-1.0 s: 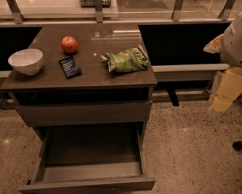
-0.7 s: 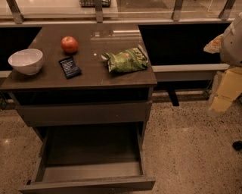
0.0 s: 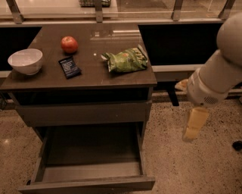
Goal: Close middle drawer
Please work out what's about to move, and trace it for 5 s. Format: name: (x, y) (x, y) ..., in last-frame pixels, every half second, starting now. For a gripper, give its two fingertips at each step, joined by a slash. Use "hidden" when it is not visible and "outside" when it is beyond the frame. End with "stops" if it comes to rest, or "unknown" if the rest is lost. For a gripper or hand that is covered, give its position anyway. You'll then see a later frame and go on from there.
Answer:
robot gripper: (176, 87)/(186, 139) (165, 101)/(179, 156) (161, 106)/(174, 161) (155, 115)/(166, 169) (150, 132)/(160, 187) (145, 156)/(152, 190) (146, 170)/(147, 177) (142, 174)/(143, 181) (133, 182)/(134, 189) (126, 185)/(127, 192) (118, 188)/(120, 192)

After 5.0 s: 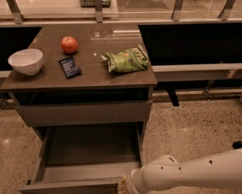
grey wooden drawer: (90, 160) (90, 160) (90, 160) (90, 154) (90, 149) (90, 146) (91, 142) (91, 139) (91, 139) (92, 136) (92, 135)
robot gripper: (118, 188)/(120, 192) (119, 192)/(120, 192) (118, 192)/(120, 192) (119, 187)/(120, 192) (119, 179)/(120, 184) (120, 171)/(121, 176) (120, 163)/(122, 168) (121, 156)/(122, 161) (121, 149)/(122, 153) (122, 145)/(123, 150) (120, 147)/(121, 151)

